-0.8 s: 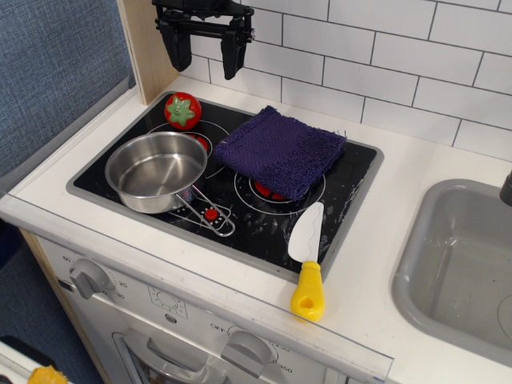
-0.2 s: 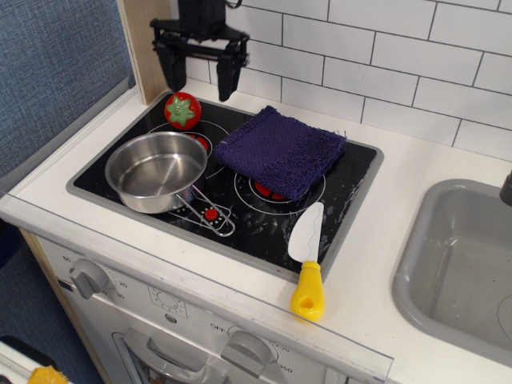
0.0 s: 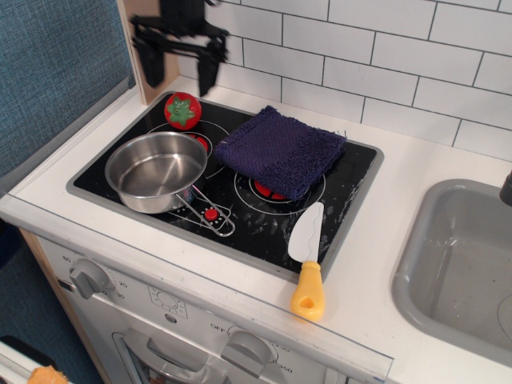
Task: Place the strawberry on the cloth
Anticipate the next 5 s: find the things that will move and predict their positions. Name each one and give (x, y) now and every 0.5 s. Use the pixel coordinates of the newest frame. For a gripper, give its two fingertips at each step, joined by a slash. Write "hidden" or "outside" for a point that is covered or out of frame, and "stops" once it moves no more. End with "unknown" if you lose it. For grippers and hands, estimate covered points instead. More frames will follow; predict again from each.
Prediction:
red toy strawberry: (183, 111) (183, 111) (183, 111) (182, 111) (182, 111) (179, 111) (178, 112) (183, 96) (210, 89) (257, 110) (269, 127)
black robot gripper: (155, 86)/(203, 95) (138, 90)/(185, 99) (147, 91)/(193, 95) (153, 98)/(198, 101) (158, 110)/(203, 112) (155, 123)/(200, 125) (155, 125)/(199, 129) (161, 109)/(205, 114) (189, 102)/(233, 111) (235, 119)/(277, 131) (247, 135)/(288, 149)

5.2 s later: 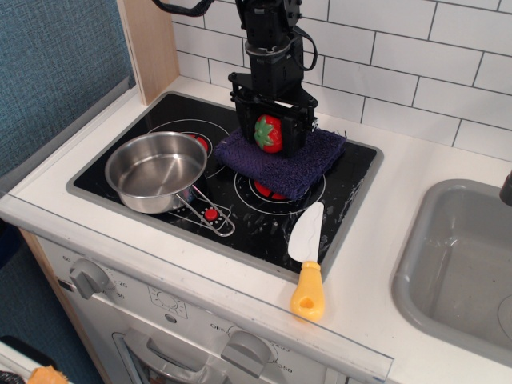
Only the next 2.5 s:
black robot gripper: (250, 142)/(290, 156) (247, 135)/(291, 148) (243, 92)/(290, 105) (159, 79)/(206, 96) (114, 103)/(163, 123) (99, 137)/(153, 160)

